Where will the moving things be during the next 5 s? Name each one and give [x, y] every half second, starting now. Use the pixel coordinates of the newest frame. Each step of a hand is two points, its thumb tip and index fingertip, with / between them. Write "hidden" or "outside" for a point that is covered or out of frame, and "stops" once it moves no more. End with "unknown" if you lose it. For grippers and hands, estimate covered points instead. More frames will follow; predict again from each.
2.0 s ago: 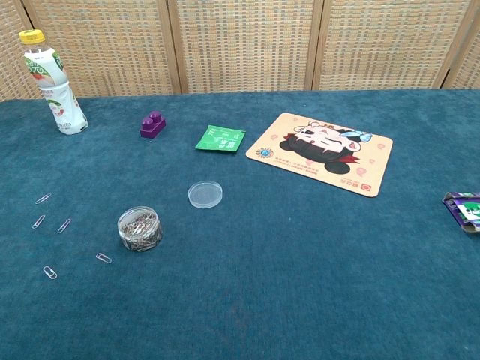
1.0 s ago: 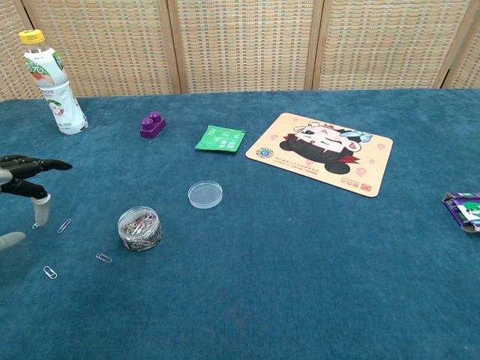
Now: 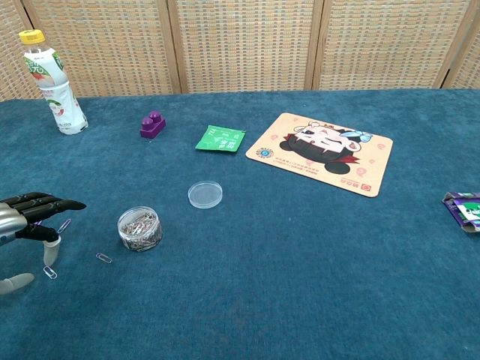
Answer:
silver paper clip: [50, 272] [50, 273] [44, 277] [43, 244] [78, 200] [123, 203] [127, 211] [133, 223] stops
left robot hand: [33, 277]/[48, 264] [40, 278]/[52, 267] [41, 279]/[45, 273] [44, 244]/[43, 240] [80, 200]/[77, 196] [124, 203]/[122, 200] [128, 211]/[126, 208] [133, 219]/[167, 165] [63, 199]/[89, 166] [19, 212]/[41, 186] [22, 218]/[42, 193]

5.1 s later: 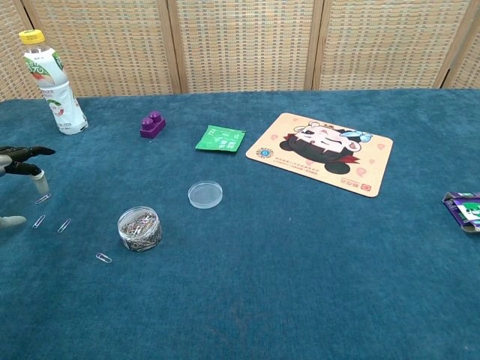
silver paper clip: [38, 222] [40, 222] [43, 221] [43, 221] [43, 221] [43, 221] [44, 221] [45, 223] [44, 223] [43, 218] [64, 200]
left robot hand: [25, 219]/[44, 193] [34, 223]/[53, 197] [46, 224]/[65, 199] [41, 226]/[59, 203] [27, 226]/[42, 208] [36, 223]/[49, 209] [41, 223]/[51, 215] [42, 224]/[47, 219] [42, 223]/[45, 221] [41, 218]/[43, 216] [61, 200]/[63, 199]

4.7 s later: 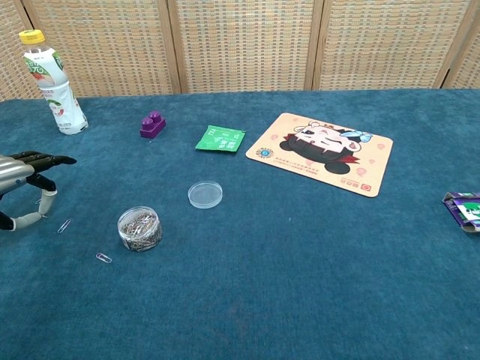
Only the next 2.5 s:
silver paper clip: [43, 215] [78, 190] [117, 203] [127, 212] [129, 222] [129, 223]
left robot hand: [41, 215]/[42, 214] [75, 190]/[77, 189] [114, 201]/[115, 200] [123, 212]/[125, 211] [121, 226]/[157, 170] [59, 174]/[89, 80]

